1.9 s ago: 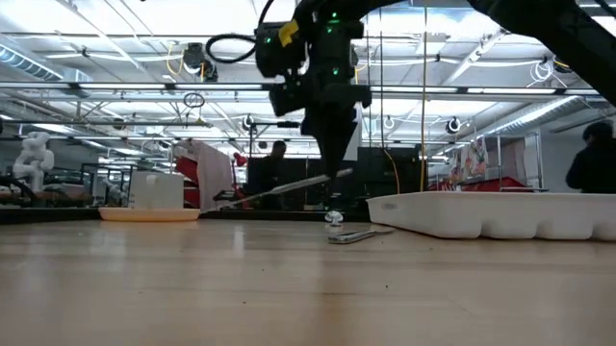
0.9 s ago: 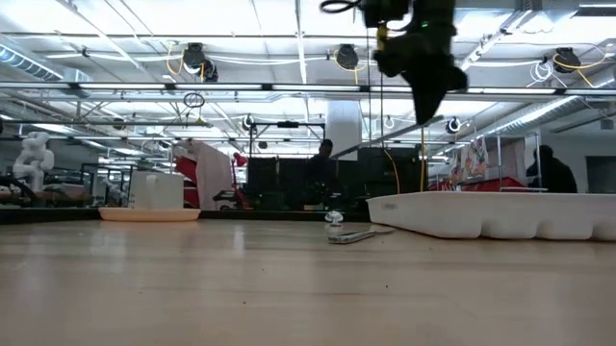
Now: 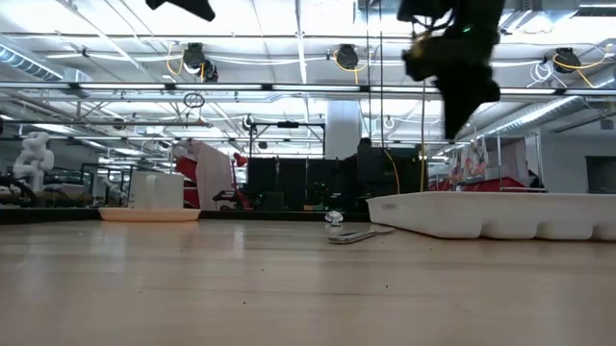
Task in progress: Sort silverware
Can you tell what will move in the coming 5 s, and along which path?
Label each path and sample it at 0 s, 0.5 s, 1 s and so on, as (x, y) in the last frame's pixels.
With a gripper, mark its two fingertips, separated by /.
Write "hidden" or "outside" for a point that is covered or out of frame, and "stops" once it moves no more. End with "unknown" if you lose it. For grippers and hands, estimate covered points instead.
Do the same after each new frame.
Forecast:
silver table knife: (426, 154) hidden hidden hidden hidden hidden hidden (426, 123) (423, 136) (424, 164) (426, 180)
robot's left gripper: (215, 20)/(215, 20) (215, 36)/(215, 36) stops
robot's right gripper: (445, 141)/(445, 142) (566, 179)/(553, 181) (556, 193)/(541, 197) (555, 206)/(541, 209) (569, 220)/(554, 224) (567, 230)/(567, 231) (532, 187)/(532, 187) (436, 134)/(436, 134) (416, 139)/(416, 139) (431, 175)/(431, 175) (425, 202)/(425, 202)

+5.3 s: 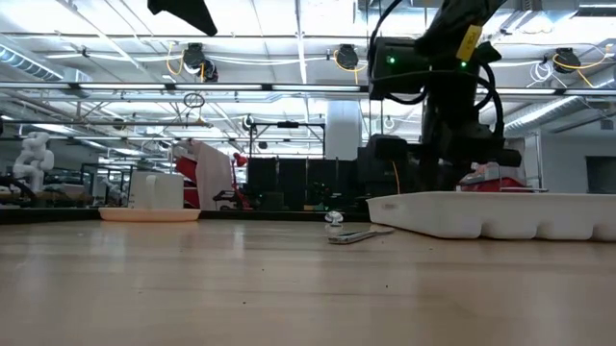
robot's left gripper: (216, 36)/(216, 36) (216, 36)/(216, 36) (216, 36)/(216, 36) (218, 49)/(219, 49) (210, 68)/(210, 68) (206, 71)/(206, 71) (217, 68)/(217, 68) (222, 72)/(222, 72) stops
robot's right gripper: (432, 214)/(432, 214) (439, 218)/(430, 217) (426, 196)/(413, 194) (339, 117)/(345, 120) (321, 169)/(332, 174) (330, 199)/(342, 203) (319, 161)/(329, 165) (345, 187)/(351, 186) (334, 204)/(340, 204) (332, 210)/(340, 210) (329, 220)/(336, 221)

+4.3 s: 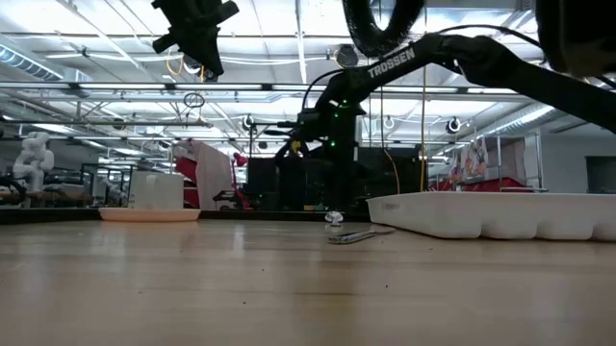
silver spoon: (334, 220) (331, 219) (328, 218) (325, 213) (320, 216) (317, 220) (317, 220) (315, 220) (314, 220) (316, 218) (318, 217)
robot's right gripper: (335, 210)/(343, 210) (329, 220)/(339, 221) (335, 220)/(336, 220) (335, 212)/(335, 212) (326, 199)/(326, 199) (313, 201)/(325, 201) (322, 202)/(334, 202) (325, 224)/(339, 219) (334, 232)/(337, 231) (337, 222)/(337, 222) (336, 215)/(336, 215)

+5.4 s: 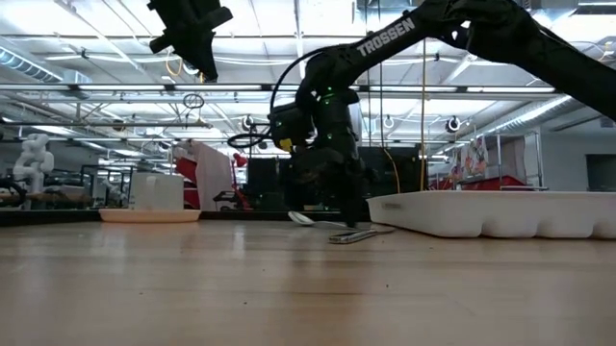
silver spoon: (326, 222) (322, 222) (321, 222) (319, 222) (322, 200) (352, 166) (418, 140) (494, 164) (539, 195) hidden hidden
robot's left gripper: (215, 77)/(215, 77) (215, 77)/(215, 77) (215, 77)/(215, 77) (215, 77)/(216, 77) (215, 77)/(215, 77) (215, 78)/(215, 78) (215, 77)/(215, 77) (215, 77)/(215, 77) (221, 83)/(221, 83) (227, 94)/(228, 93) (260, 64)/(260, 63)
robot's right gripper: (352, 229)/(352, 229) (344, 211)/(346, 210) (311, 219)/(321, 218) (320, 230)/(326, 229) (336, 225)/(336, 225) (333, 160)/(333, 160) (424, 140)/(424, 140) (523, 160)/(523, 160) (543, 200)/(543, 200) (539, 208)/(547, 208) (513, 187)/(531, 189)

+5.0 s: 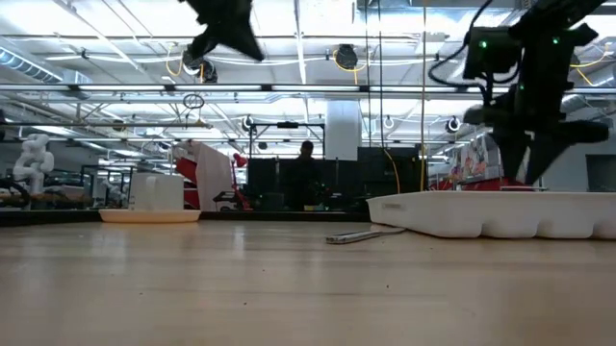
silver table knife: (365, 235) (365, 235) (365, 235) (365, 235) (365, 235) (369, 237) (299, 238) (200, 238) stops
robot's left gripper: (260, 64)/(260, 63) (315, 113)/(316, 113) (363, 178)/(364, 177) (362, 211)/(366, 210) (358, 221)/(378, 217) (341, 282)/(350, 282) (323, 290)/(323, 290) (181, 230)/(181, 230) (213, 165)/(213, 165) (137, 65)/(141, 64) (115, 7)/(119, 1)
robot's right gripper: (513, 187)/(531, 189) (491, 166)/(506, 169) (491, 166)/(505, 168) (490, 166)/(504, 168) (490, 166)/(503, 168) (490, 166)/(503, 168) (484, 163)/(496, 167) (473, 156)/(483, 161) (469, 148)/(469, 154) (404, 169)/(388, 172) (294, 173)/(276, 171)

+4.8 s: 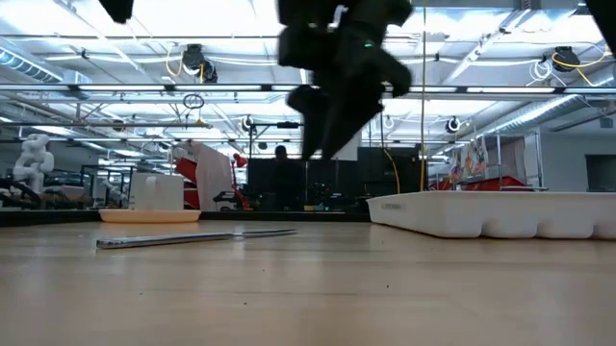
silver table knife: (195, 238) (195, 238) (195, 238) (195, 238) (203, 238) (241, 236) (288, 199) (336, 163) (377, 145) (407, 158) (438, 171)
robot's left gripper: (120, 27)/(124, 24) outside outside outside outside outside outside (141, 0)/outside (143, 1)/outside (145, 1)/outside (153, 2)/outside
robot's right gripper: (329, 161)/(311, 163) (265, 204)/(241, 196) (220, 217)/(197, 204) (239, 277)/(218, 266) (248, 285)/(247, 284) (254, 238)/(254, 238) (277, 218)/(277, 218) (329, 160)/(329, 160) (388, 123)/(388, 123) (432, 125)/(432, 125) (441, 162)/(441, 162)

